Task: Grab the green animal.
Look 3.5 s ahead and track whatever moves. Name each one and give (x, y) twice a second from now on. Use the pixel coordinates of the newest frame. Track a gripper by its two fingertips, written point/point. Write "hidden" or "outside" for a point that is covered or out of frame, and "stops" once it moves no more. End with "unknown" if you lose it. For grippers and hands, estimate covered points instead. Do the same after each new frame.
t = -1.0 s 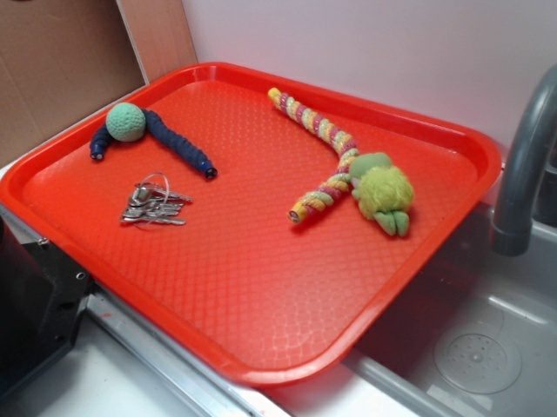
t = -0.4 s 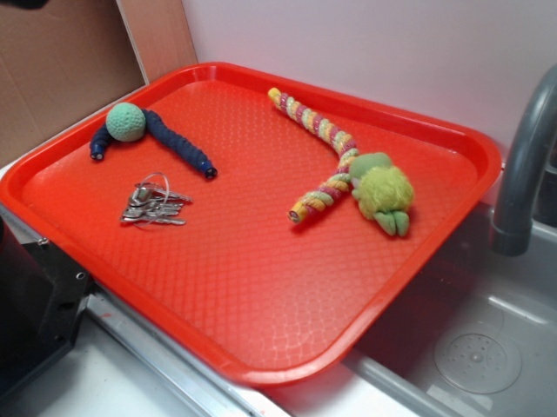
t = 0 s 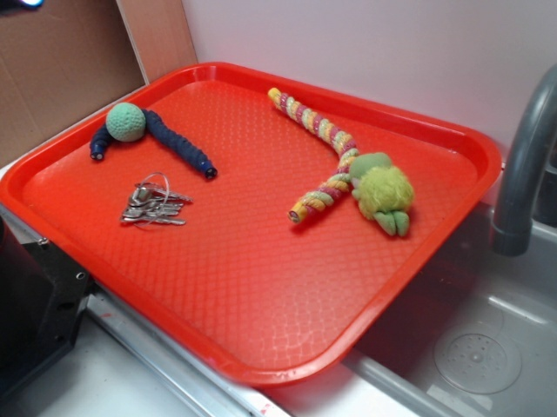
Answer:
green plush animal: (381, 190) (381, 190) (381, 190) (389, 188) (400, 184) (367, 145) (307, 82) (259, 32)
robot's right gripper: (37, 14)/outside (147, 54)/(236, 9) (261, 114)/(338, 70) (353, 164)/(420, 126) (364, 196)/(424, 168) (371, 199)/(415, 180) (323, 125)/(379, 118) (234, 40)/(286, 44)

